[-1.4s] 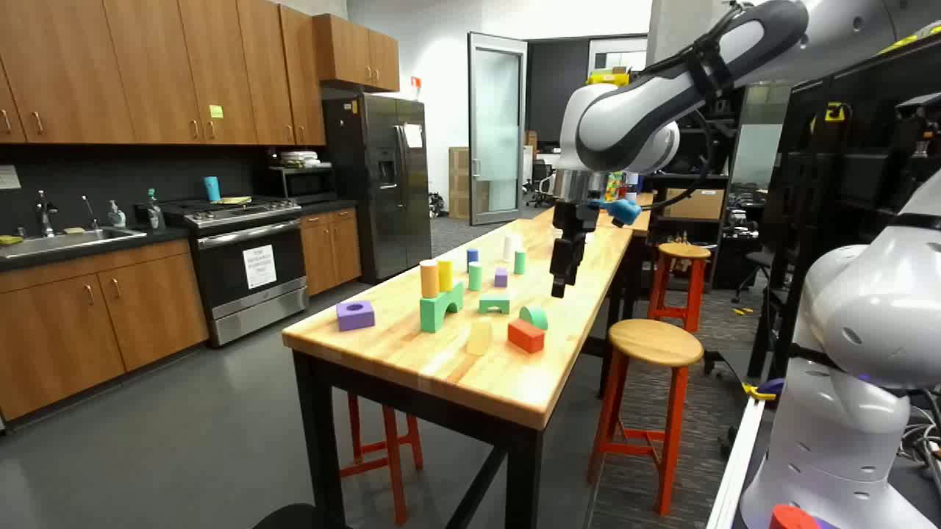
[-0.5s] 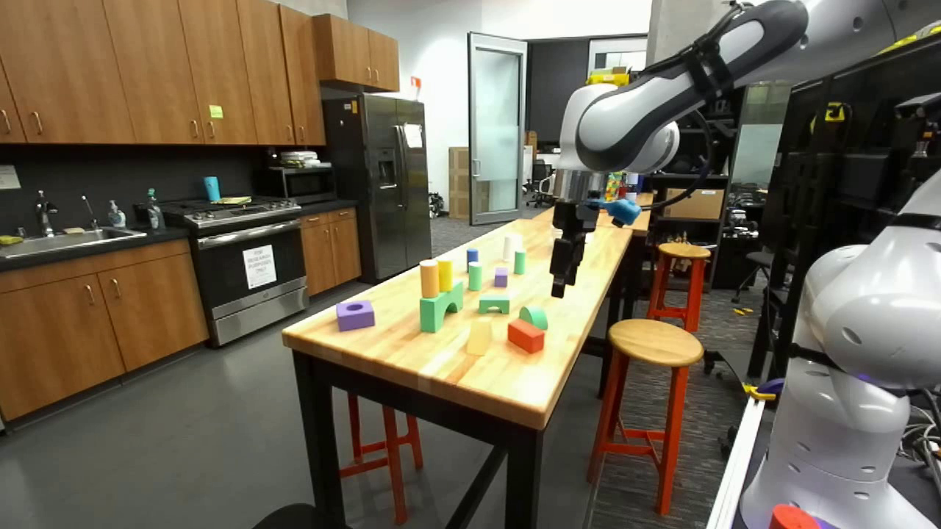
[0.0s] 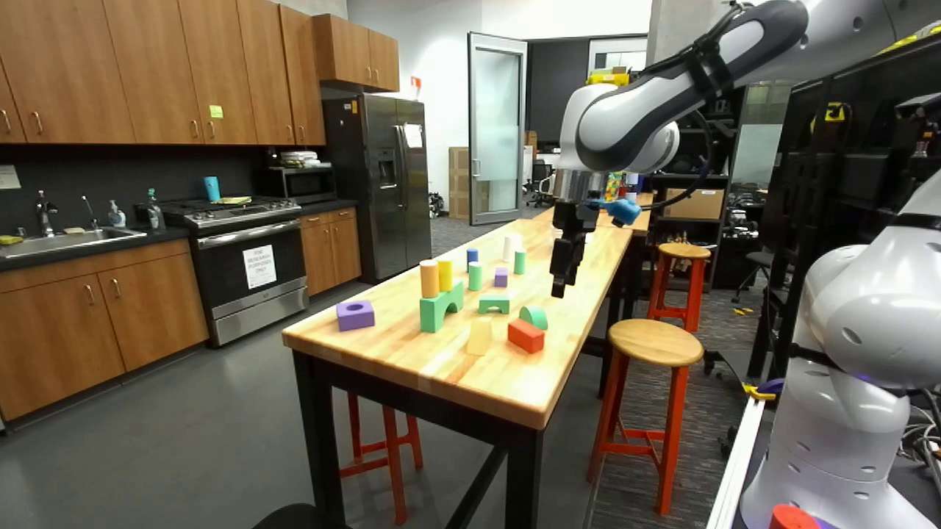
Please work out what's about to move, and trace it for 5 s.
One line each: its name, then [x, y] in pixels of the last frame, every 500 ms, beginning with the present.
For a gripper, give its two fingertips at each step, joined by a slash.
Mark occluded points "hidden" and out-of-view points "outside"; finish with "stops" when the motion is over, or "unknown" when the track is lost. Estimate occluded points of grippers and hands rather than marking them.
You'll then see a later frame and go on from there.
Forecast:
gripper: [567, 288]/[556, 300] [570, 285]/[560, 299] [565, 275]/[561, 293] [537, 263]/[534, 279] [528, 262]/[524, 277] [528, 262]/[524, 278] [525, 271]/[527, 286] [506, 252]/[512, 268] [496, 258]/[502, 274] [485, 262]/[490, 278] [481, 247]/[484, 263]

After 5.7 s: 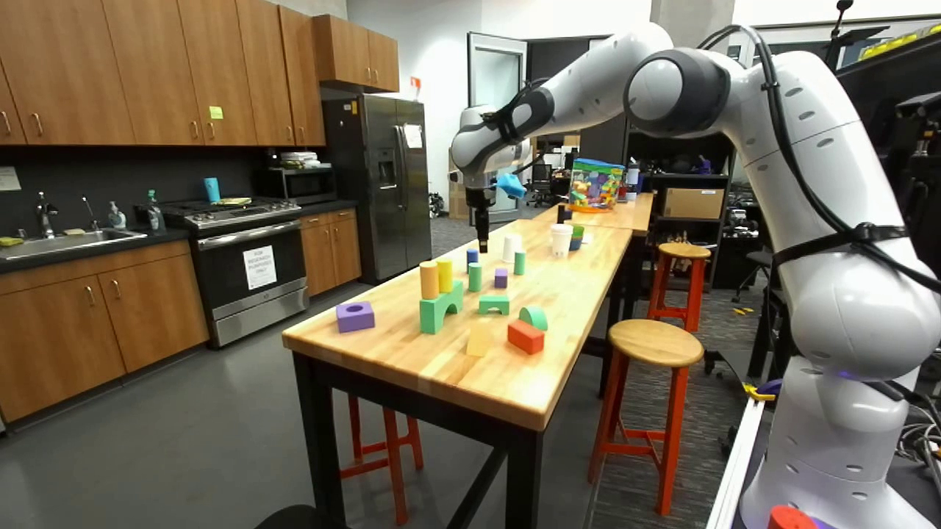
gripper: [483, 240]/[484, 253] [483, 242]/[484, 255] [475, 247]/[476, 262] [470, 245]/[470, 261] [478, 246]/[472, 261] [477, 247]/[471, 261] [480, 255]/[473, 267] [474, 254]/[465, 265] [471, 254]/[461, 264] [470, 253]/[462, 264] [464, 250]/[468, 262]

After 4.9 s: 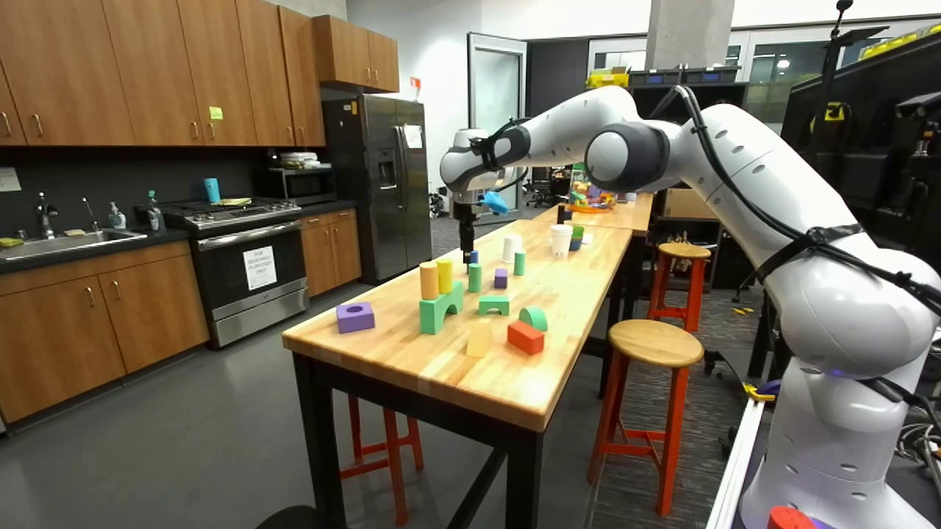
gripper: [464, 250]/[467, 262] [464, 251]/[467, 263] [463, 254]/[470, 265] [452, 256]/[470, 266] [451, 257]/[473, 265] [449, 259]/[471, 268] [454, 262]/[478, 270] stops

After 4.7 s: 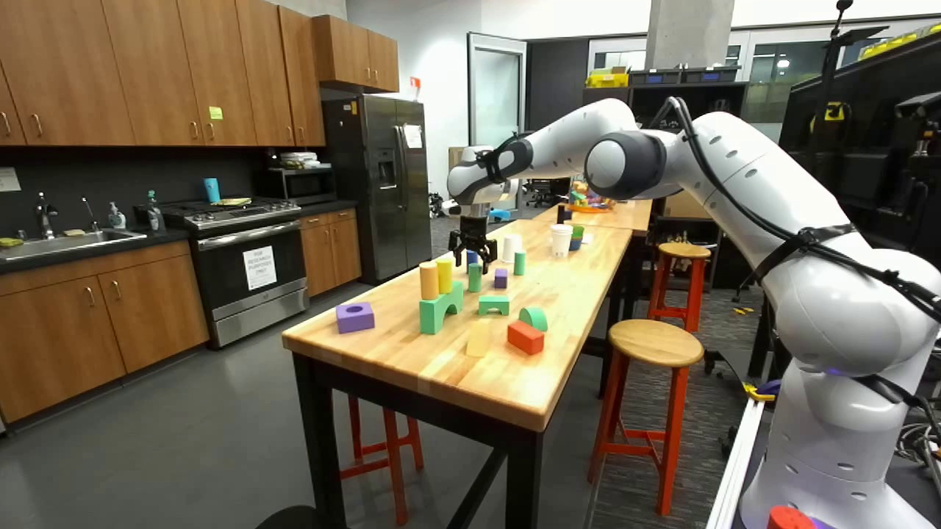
green cylinder block: [475, 276] [475, 276] [470, 276] [474, 259] [477, 241] [482, 224] [496, 216] [481, 223] [470, 229] [462, 228] [463, 231]
gripper: [460, 266]/[484, 273] [463, 268]/[483, 274] [468, 271]/[478, 275] [467, 271]/[478, 274] [463, 251]/[473, 255] [480, 220]/[490, 225] [500, 210]/[509, 216] [476, 218]/[488, 222] [465, 226]/[477, 230] [461, 222]/[473, 226] [453, 217]/[465, 222]

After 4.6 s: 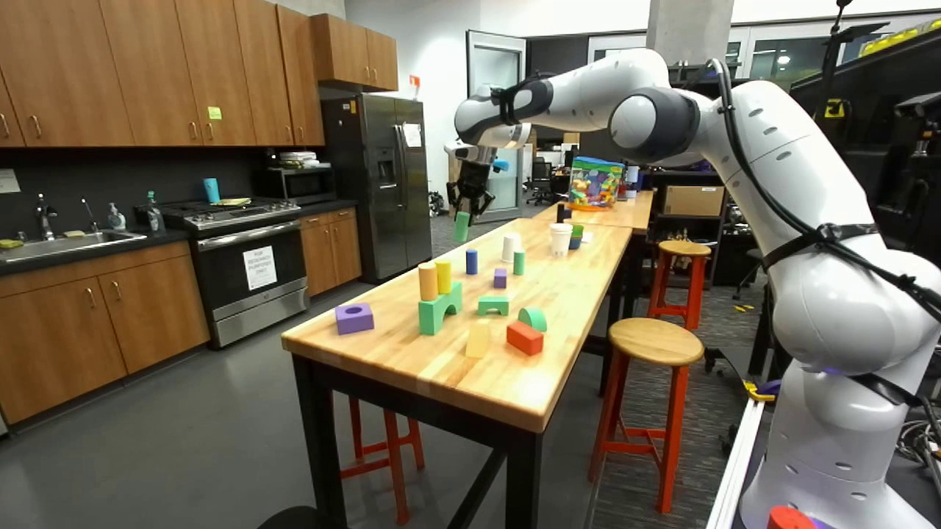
green cylinder block: [460, 226] [463, 232] [466, 238] [469, 244] [470, 248] [472, 251] [468, 248] [451, 228] [444, 223] [439, 219] [448, 230]
gripper: [458, 220]/[470, 225] [453, 217]/[465, 222] [456, 227]/[468, 231] [464, 239]/[477, 241] [463, 238]/[476, 239] [468, 245]/[480, 246] [463, 243]/[476, 245] [447, 224]/[460, 226] [434, 209]/[447, 212] [434, 212]/[447, 216] [443, 227]/[457, 229]

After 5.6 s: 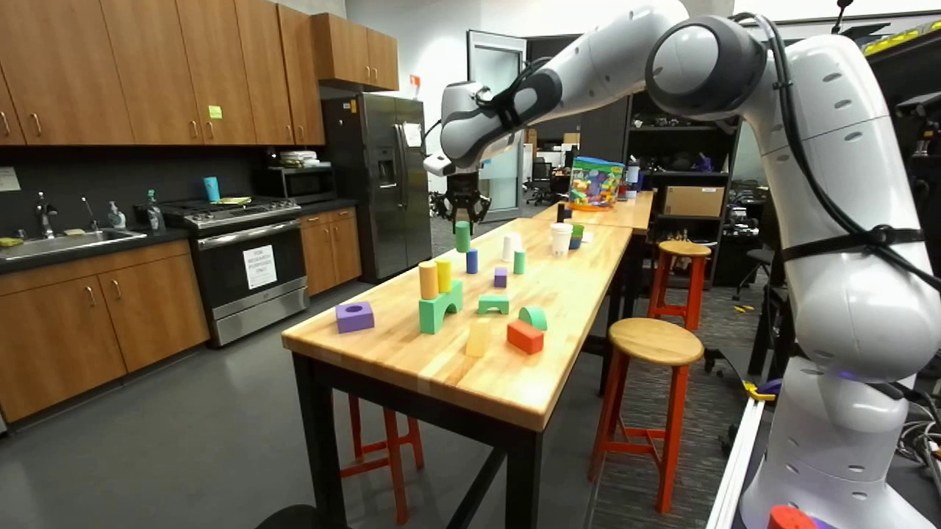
green cylinder block: [463, 237] [463, 246] [462, 249] [463, 255] [460, 258] [457, 261] [453, 264] stops
gripper: [456, 233]/[471, 234] [457, 242]/[471, 244] [456, 245]/[470, 248] [457, 250]/[472, 252] [454, 256]/[468, 259] [453, 256]/[467, 259] [448, 260]/[462, 263] stops

